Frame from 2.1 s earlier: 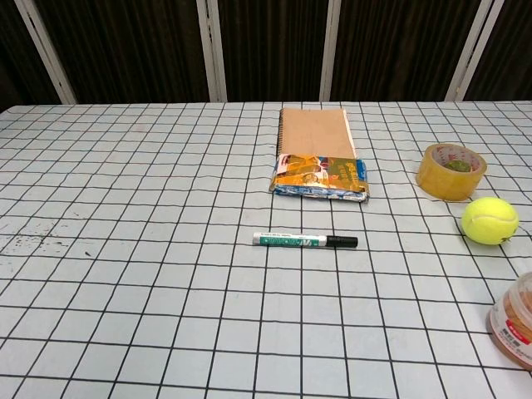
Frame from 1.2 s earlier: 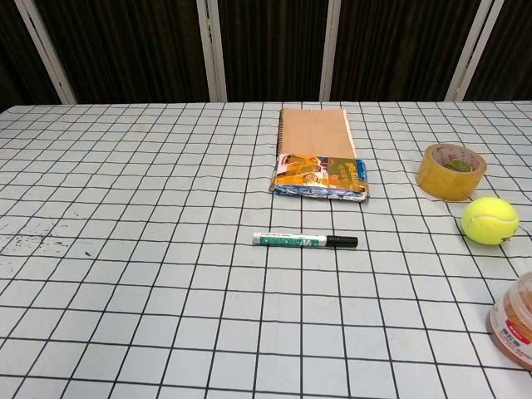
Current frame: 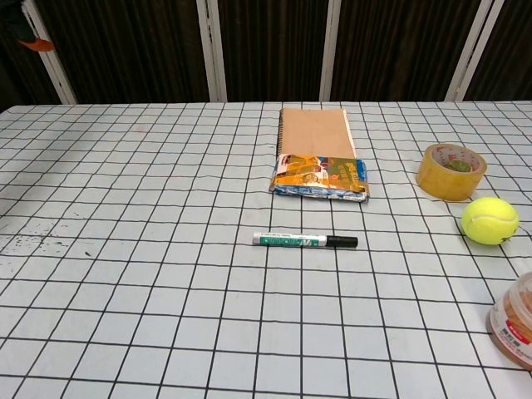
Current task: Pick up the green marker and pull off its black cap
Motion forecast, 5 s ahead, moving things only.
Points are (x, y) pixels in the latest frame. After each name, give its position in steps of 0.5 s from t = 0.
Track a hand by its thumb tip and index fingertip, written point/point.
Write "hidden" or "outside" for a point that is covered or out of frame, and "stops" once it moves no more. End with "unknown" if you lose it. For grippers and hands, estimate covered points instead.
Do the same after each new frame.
left robot hand: (52, 47)/(96, 0) (179, 81)/(241, 35) (249, 124)/(270, 95) (273, 121)/(286, 108) (274, 131)/(282, 121) (279, 175)/(284, 161) (281, 211)/(291, 195) (275, 236)/(288, 220) (269, 243)/(282, 226) (273, 244)/(287, 225) (273, 229)/(289, 205)

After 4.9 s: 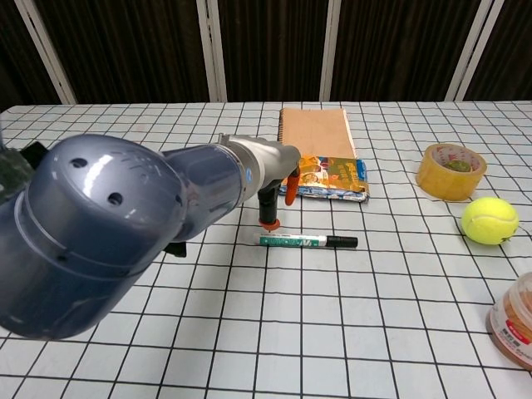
green and white marker: (291, 240) (291, 240) (291, 240) (291, 241) (290, 243) (290, 244) (289, 241) (295, 217) (323, 176) (337, 170) (337, 170)
black marker cap: (342, 242) (342, 242) (342, 242) (342, 243) (342, 243) (341, 245) (341, 244) (349, 218) (379, 174) (393, 166) (392, 167)
left robot hand: (272, 227)/(288, 204) (280, 242)/(294, 216) (279, 253)/(291, 229) (284, 251)/(295, 233) (286, 252)/(296, 236) (286, 254)/(296, 237) (285, 251)/(295, 235) (292, 227)/(302, 211) (320, 187)/(329, 170) (334, 180)/(342, 163) (333, 181)/(341, 164)
right robot hand: outside outside outside outside outside outside outside outside (510, 181)/(499, 114) (421, 188)/(400, 126) (407, 177)/(394, 141)

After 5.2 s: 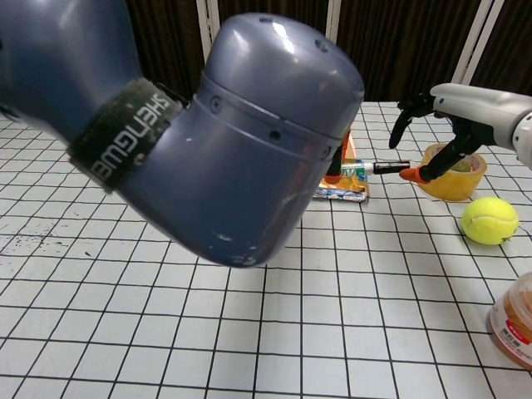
green and white marker: (337, 170) (335, 173) (336, 175) (338, 177) (336, 178) (335, 177) (335, 177) (333, 179) (332, 182) (323, 180) (288, 184)
black marker cap: (391, 167) (391, 170) (392, 173) (393, 175) (391, 175) (391, 174) (391, 174) (388, 175) (389, 177) (399, 175) (396, 209)
left robot hand: (332, 181)/(341, 164) (332, 184)/(340, 166) (333, 186)/(342, 169) (334, 188)/(343, 170) (332, 188)/(341, 171) (332, 188)/(341, 170) (332, 188)/(341, 170) (329, 190)/(339, 172) (329, 193)/(338, 175) (319, 190)/(328, 172) (279, 189)/(290, 169)
right robot hand: (402, 174)/(391, 146) (400, 178)/(393, 156) (393, 179)/(391, 163) (386, 177)/(388, 167) (386, 180)/(382, 166) (387, 183)/(377, 165) (388, 183)/(382, 168) (387, 182)/(384, 170) (386, 182)/(385, 171) (395, 179)/(395, 168) (408, 202)/(394, 170)

